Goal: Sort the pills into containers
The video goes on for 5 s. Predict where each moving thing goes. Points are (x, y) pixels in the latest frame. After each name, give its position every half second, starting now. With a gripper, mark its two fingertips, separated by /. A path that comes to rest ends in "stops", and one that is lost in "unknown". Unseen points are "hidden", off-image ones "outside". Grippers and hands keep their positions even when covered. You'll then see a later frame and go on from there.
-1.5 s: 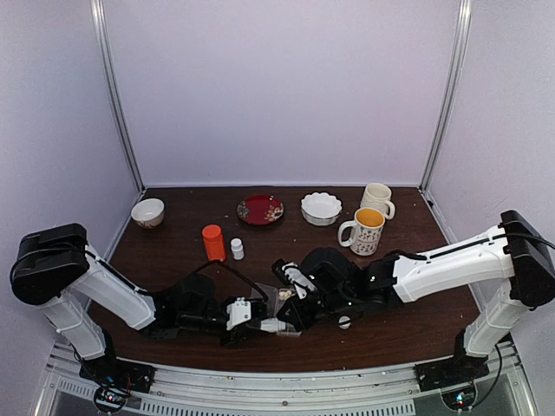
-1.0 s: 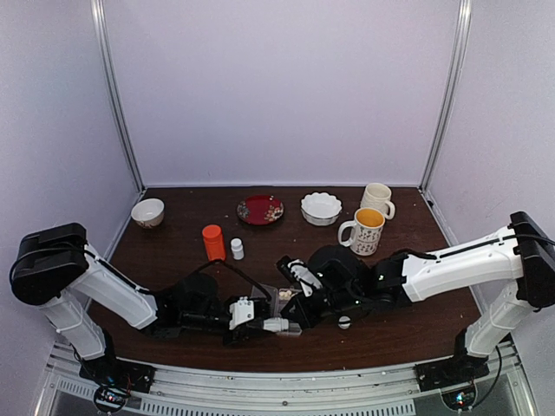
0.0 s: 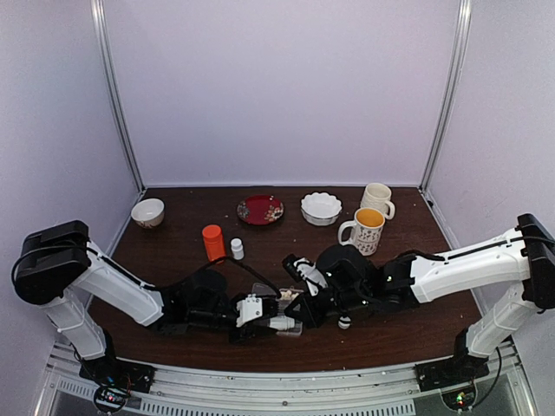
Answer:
robot's right gripper: (287, 312)/(287, 312) (285, 318)/(285, 318) (284, 314)/(284, 314) (287, 321)/(287, 321) (287, 323)/(287, 323) (285, 322)/(285, 322) (283, 312)/(283, 312) (287, 319)/(287, 319) (288, 324)/(288, 324) (284, 319)/(284, 319) (283, 316)/(283, 316)

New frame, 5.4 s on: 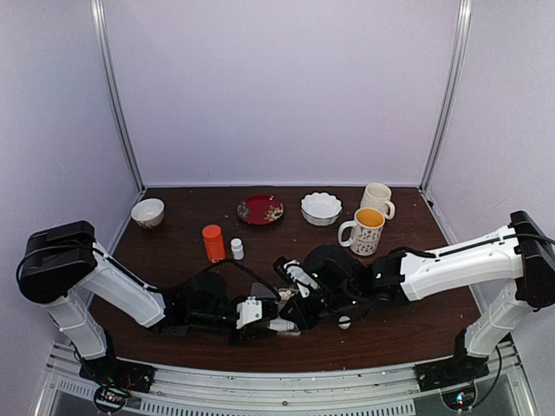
white pill bottle: (281, 325) (278, 325) (275, 324) (271, 314) (266, 294) (239, 268) (202, 251) (198, 251) (219, 249) (227, 247) (226, 247)
white bottle cap: (344, 322) (344, 322) hidden hidden hidden hidden hidden (330, 294) (309, 213) (263, 228) (250, 235)
robot's left gripper: (275, 320)/(275, 331) (271, 321)/(272, 333) (269, 320)/(270, 332) (267, 311)/(268, 324) (263, 294)/(265, 307) (231, 262)/(235, 278) (178, 244)/(184, 261) (186, 247)/(191, 263) (214, 246)/(216, 264) (222, 245)/(223, 262) (220, 244)/(221, 262)
robot's right gripper: (283, 314)/(283, 314) (303, 300)/(303, 300) (328, 320)/(344, 309) (343, 328)/(358, 317) (340, 325)/(351, 316) (341, 323)/(349, 317) (340, 323)/(347, 318) (333, 305)/(340, 299) (310, 208)/(314, 199) (262, 232)/(263, 217) (255, 243)/(256, 228)

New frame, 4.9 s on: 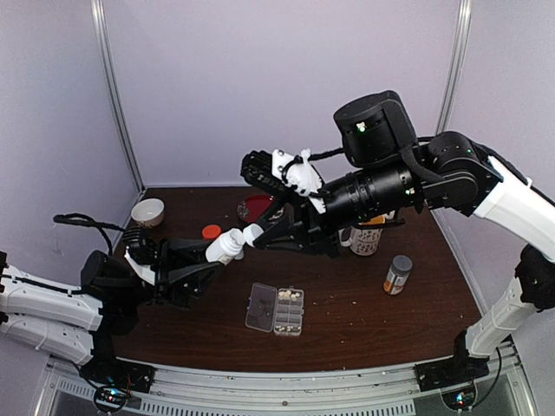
white pill bottle: (225, 247) (227, 248) (241, 259) (254, 269) (251, 262) (240, 245) (241, 244) (243, 248) (246, 258) (249, 265) (249, 267)
white bottle cap: (253, 235) (243, 236) (259, 250) (272, 263) (271, 256) (260, 239) (260, 240) (261, 245) (263, 254) (267, 262) (267, 266)
robot's left gripper: (219, 244)/(220, 261) (221, 245)/(222, 262) (227, 253)/(226, 270) (249, 266)/(245, 281) (252, 260)/(244, 275) (236, 238)/(236, 257) (238, 234)/(241, 253) (236, 245)/(239, 263) (240, 252)/(242, 270) (244, 258)/(245, 276) (243, 260)/(244, 278)
robot's right gripper: (256, 242)/(257, 227) (244, 245)/(245, 228) (248, 257)/(246, 240) (273, 273)/(267, 256) (272, 271)/(266, 251) (255, 250)/(258, 235) (257, 241)/(263, 241) (275, 269)/(287, 247) (305, 288)/(299, 241) (275, 287)/(266, 251) (268, 274)/(265, 257)

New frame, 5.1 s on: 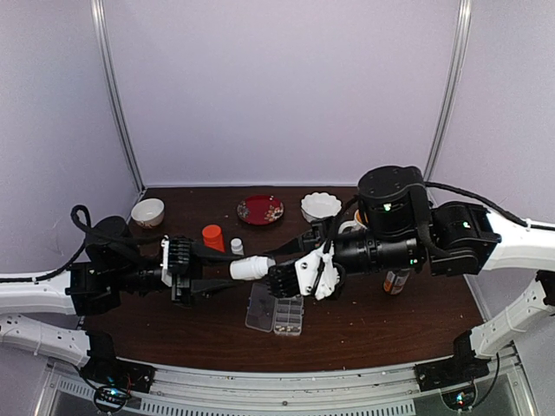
white pill bottle: (249, 268) (248, 269) (248, 264) (245, 258) (245, 263) (250, 263) (254, 268) (255, 270) (253, 269) (257, 259) (324, 267)
white bottle cap: (267, 266) (266, 266) (264, 262) (261, 260) (260, 263) (265, 259) (268, 264) (270, 268) (269, 265) (273, 258) (335, 263)
robot's left gripper: (243, 260)/(244, 278) (244, 261)/(245, 280) (244, 254)/(246, 272) (243, 249)/(245, 264) (238, 251)/(241, 269) (246, 257)/(247, 275) (251, 263)/(251, 281) (252, 266)/(251, 283) (250, 263)/(251, 280) (253, 249)/(255, 267) (215, 210)/(237, 256)
robot's right gripper: (268, 275)/(264, 257) (263, 278)/(266, 263) (257, 263)/(266, 265) (246, 254)/(255, 272) (274, 270)/(296, 252) (290, 278)/(304, 226) (272, 279)/(272, 240) (268, 275)/(266, 258) (266, 272)/(268, 256) (267, 260)/(276, 252) (331, 267)/(339, 259)

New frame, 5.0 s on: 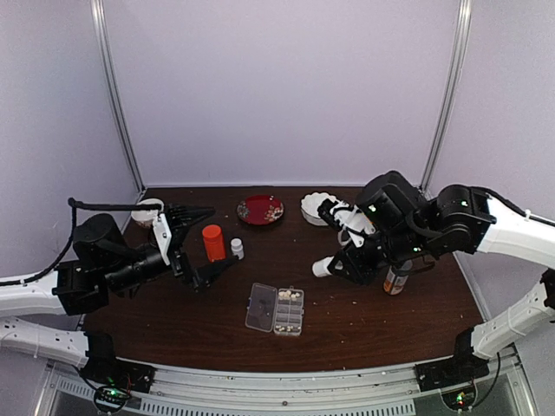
white pill bottle: (324, 267) (354, 283) (356, 289) stops
white bottle cap: (336, 263) (358, 276) (359, 281) stops
small white capped bottle: (237, 249) (237, 249) (237, 249) (237, 249) (237, 249) (237, 249) (237, 249) (237, 249) (238, 246) (243, 236) (217, 278)
robot's left gripper: (215, 210)/(237, 256) (194, 213)/(226, 238) (187, 219)/(219, 239) (193, 219)/(218, 231) (231, 215)/(246, 226) (233, 223)/(248, 234) (234, 235)/(246, 244) (234, 239)/(244, 248) (236, 240)/(241, 244) (241, 225)/(247, 230) (213, 274)/(220, 280)
robot's right gripper: (331, 267)/(339, 259) (357, 282)/(364, 277) (352, 289)/(371, 273) (342, 251)/(361, 237) (346, 251)/(364, 238) (348, 256)/(366, 244) (349, 258)/(366, 245) (348, 258)/(365, 246) (348, 258)/(365, 246) (348, 258)/(364, 247) (340, 258)/(357, 246)

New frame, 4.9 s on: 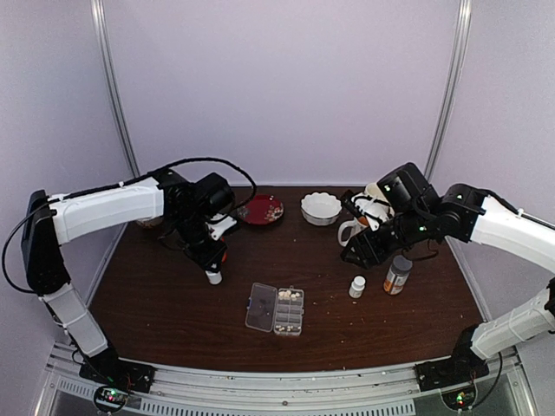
small white capped bottle: (213, 274) (232, 294) (234, 297) (235, 297) (235, 299) (234, 300) (235, 300) (235, 301) (236, 301) (233, 275) (253, 259)
robot's left gripper: (211, 265)/(218, 270) (224, 283)/(240, 294) (210, 275)/(236, 289) (217, 284)/(239, 297) (234, 285)/(241, 289) (227, 268)/(240, 276) (219, 289)/(231, 310) (224, 286)/(231, 305) (229, 297)/(232, 310) (226, 280)/(230, 290) (250, 256)/(255, 269)
robot's right gripper: (342, 257)/(358, 245) (330, 268)/(346, 254) (318, 274)/(333, 258) (305, 278)/(321, 262) (304, 277)/(320, 261) (293, 272)/(309, 256) (292, 273)/(308, 256) (300, 270)/(315, 252) (301, 271)/(316, 252) (301, 268)/(316, 251) (271, 268)/(287, 255)

